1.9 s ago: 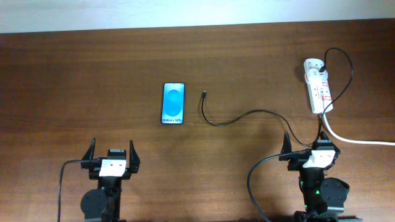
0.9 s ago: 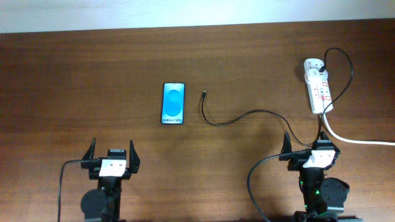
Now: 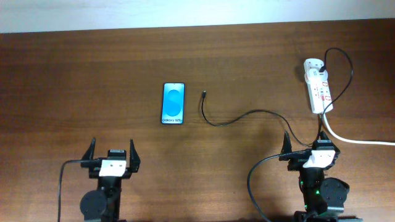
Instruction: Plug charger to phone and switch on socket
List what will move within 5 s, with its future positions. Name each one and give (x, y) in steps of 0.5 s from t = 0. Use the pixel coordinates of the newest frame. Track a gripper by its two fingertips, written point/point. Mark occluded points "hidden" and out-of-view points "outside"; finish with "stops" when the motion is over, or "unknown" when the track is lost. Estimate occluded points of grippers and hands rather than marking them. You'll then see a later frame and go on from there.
robot's left gripper: (95, 140)/(130, 141) (110, 135)/(143, 141) (106, 93)/(140, 100) (126, 73)/(154, 77) (144, 87)/(172, 88) (154, 93)/(180, 95) (159, 104)/(185, 106) (163, 90)/(189, 92) (161, 98)/(187, 99) (161, 103)/(187, 103) (162, 103)/(185, 102)

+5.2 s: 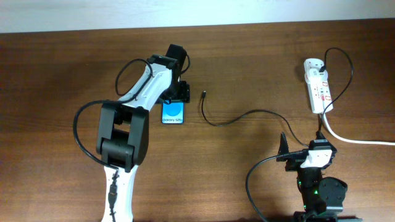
blue-screen Galaxy phone: (173, 103) (174, 93) (179, 83) (189, 94) (202, 96) (186, 96) (170, 96) (159, 95) (162, 95) (173, 96) (178, 97)
robot's left gripper: (164, 102)/(183, 101) (164, 91)/(184, 90) (168, 81)/(189, 78) (181, 94)/(202, 87) (196, 96)/(210, 78) (187, 84)/(193, 59) (168, 99)/(179, 79) (147, 103)/(159, 86) (152, 101)/(165, 84) (161, 102)/(174, 85) (169, 104)/(183, 87)
robot's right gripper: (283, 133)/(316, 132) (283, 133)/(316, 132) (283, 133)/(316, 132) (283, 133)/(316, 132) (283, 133)/(316, 132) (283, 133)/(316, 132) (271, 136)/(298, 133) (257, 122)/(278, 114) (237, 102)/(247, 108) (212, 100)/(221, 109) (185, 88)/(194, 97)

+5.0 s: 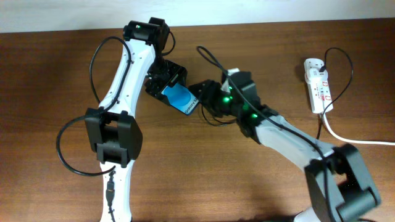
blue-screen Galaxy phone: (178, 97) (178, 97) (178, 97) (178, 97) (188, 92) (207, 84) (225, 76) (228, 61) (225, 50) (220, 47) (215, 44)
robot's left gripper: (169, 104)/(183, 87) (170, 104)/(183, 87) (170, 104)/(183, 86) (170, 104)/(183, 86) (169, 107)/(186, 84) (159, 99)/(180, 79) (170, 86)/(191, 71) (192, 62)/(202, 46) (195, 53)/(202, 31) (204, 47)/(208, 32) (213, 39)/(214, 36)
robot's right gripper: (189, 88)/(197, 98) (180, 96)/(187, 102) (180, 98)/(184, 102) (180, 98)/(181, 98) (181, 99)/(182, 100) (197, 102)/(197, 102) (221, 84)/(221, 85) (270, 63)/(270, 63) (222, 57)/(222, 57) (213, 49)/(213, 50) (213, 48)/(213, 48)

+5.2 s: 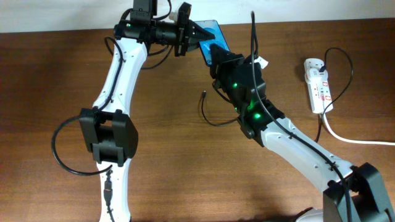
blue-screen Galaxy phone: (213, 43) (196, 46) (169, 63) (151, 67) stops
robot's left gripper: (213, 38)/(214, 37) (204, 37)/(204, 36) (167, 62)/(167, 61) (146, 62)/(147, 62) (150, 63)/(150, 62) stops
robot's right gripper: (213, 47)/(213, 49) (208, 40)/(211, 62) (204, 94)/(228, 101) (197, 92)/(214, 95) (199, 98)/(205, 100) (199, 99)/(204, 100) (195, 97)/(206, 100) (187, 92)/(210, 99) stops

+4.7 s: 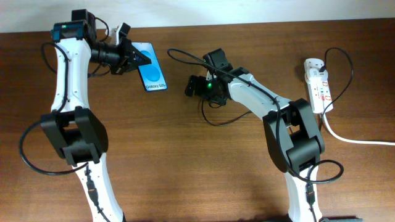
blue-screen Galaxy phone: (149, 67) (149, 68) (150, 69) (151, 70) (151, 71) (151, 71) (153, 66) (162, 57) (175, 54) (177, 55) (179, 55)
black charger cable: (278, 115) (278, 115) (278, 115) (278, 115) (278, 115) (278, 115) (277, 116) (274, 115) (268, 112) stops
robot's left gripper: (150, 62)/(150, 62) (150, 64)/(150, 64) (150, 64)/(150, 64) (150, 66)/(150, 66) (150, 66)/(150, 66) (150, 66)/(150, 66) (154, 62)/(154, 61) (166, 47)/(166, 47) (177, 48)/(177, 48) (181, 49)/(181, 49) (182, 49)/(182, 49)
robot's right gripper: (187, 92)/(210, 99) (187, 92)/(210, 99) (187, 92)/(210, 99) (187, 91)/(209, 97) (198, 99)/(207, 102) (200, 99)/(202, 100) (213, 95)/(213, 95) (205, 109)/(205, 109) (190, 108)/(191, 108) (187, 101)/(187, 101) (194, 95)/(194, 95)

